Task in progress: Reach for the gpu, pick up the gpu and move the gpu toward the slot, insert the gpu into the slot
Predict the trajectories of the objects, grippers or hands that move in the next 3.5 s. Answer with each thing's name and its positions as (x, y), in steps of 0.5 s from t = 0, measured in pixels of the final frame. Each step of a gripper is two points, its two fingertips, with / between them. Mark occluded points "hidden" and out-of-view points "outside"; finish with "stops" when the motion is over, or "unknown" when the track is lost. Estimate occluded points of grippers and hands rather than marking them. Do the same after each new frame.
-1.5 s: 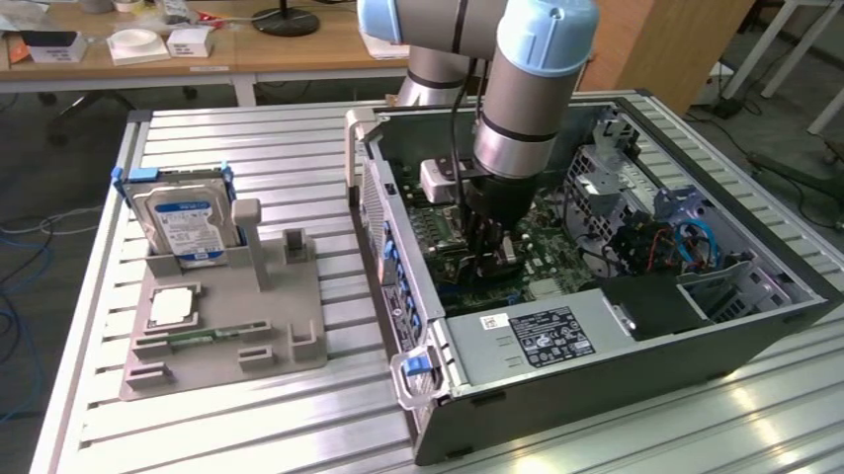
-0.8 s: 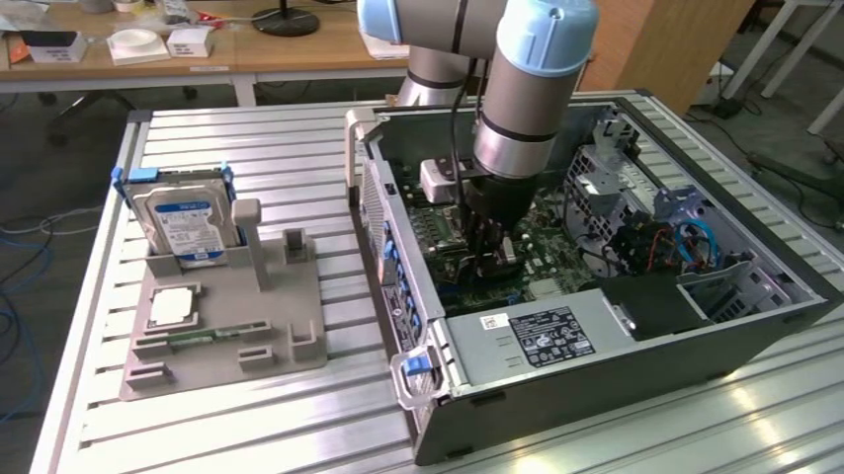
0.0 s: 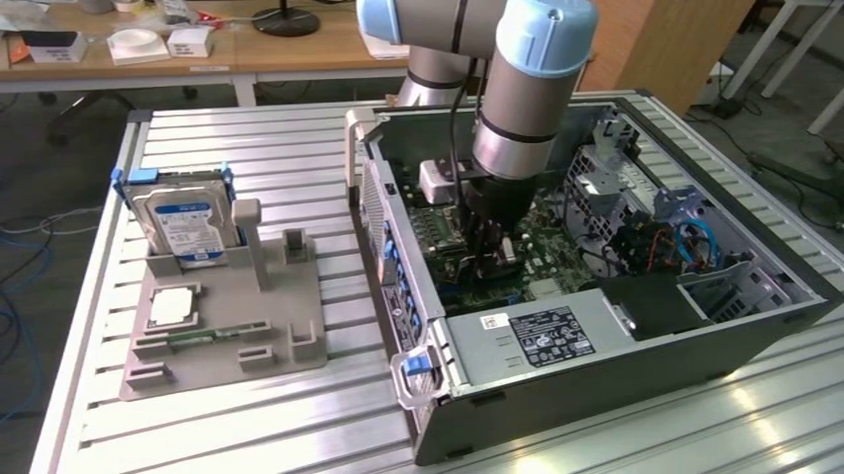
gripper: (472, 270)/(478, 284) (473, 266)/(480, 280) (476, 260)/(483, 275) (478, 253)/(485, 268) (482, 246)/(489, 261) (483, 244)/(490, 257) (486, 250)/(487, 251) (487, 250)/(487, 250)

